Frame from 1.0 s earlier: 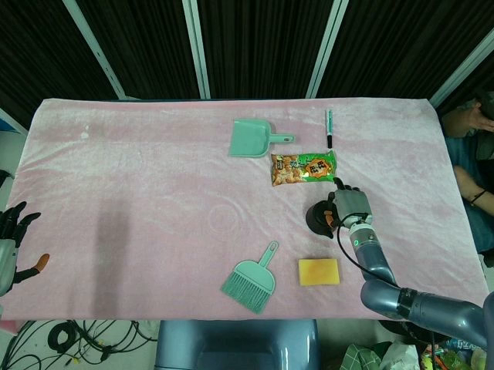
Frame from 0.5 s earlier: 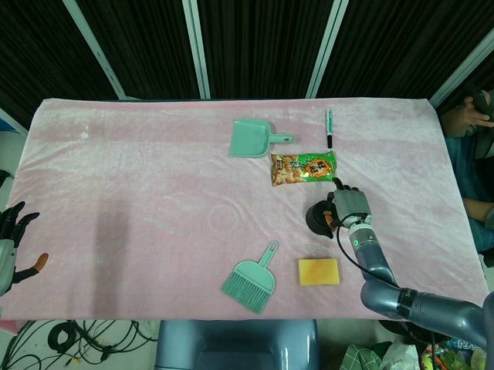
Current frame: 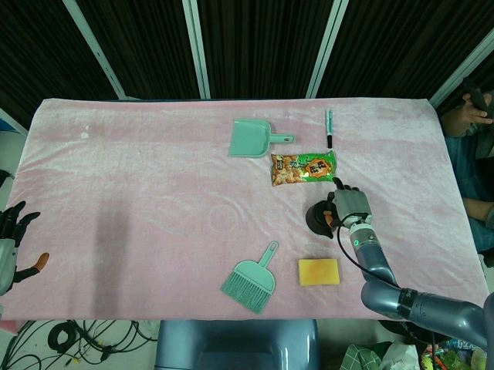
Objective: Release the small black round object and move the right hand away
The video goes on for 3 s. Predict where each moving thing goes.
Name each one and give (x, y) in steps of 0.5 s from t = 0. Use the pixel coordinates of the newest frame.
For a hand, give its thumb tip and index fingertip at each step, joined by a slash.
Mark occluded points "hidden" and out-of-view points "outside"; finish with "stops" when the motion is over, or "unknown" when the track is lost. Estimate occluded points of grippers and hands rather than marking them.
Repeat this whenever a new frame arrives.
small black round teapot lid: (325, 213) (324, 209) (338, 201) (371, 202) (376, 219) (375, 223) (374, 224)
right robot hand: (326, 214)/(329, 206) (325, 209)/(327, 201) (338, 201)/(340, 193) (372, 202)/(374, 194) (377, 219)/(379, 212) (375, 223)/(377, 216) (372, 221)/(379, 187)

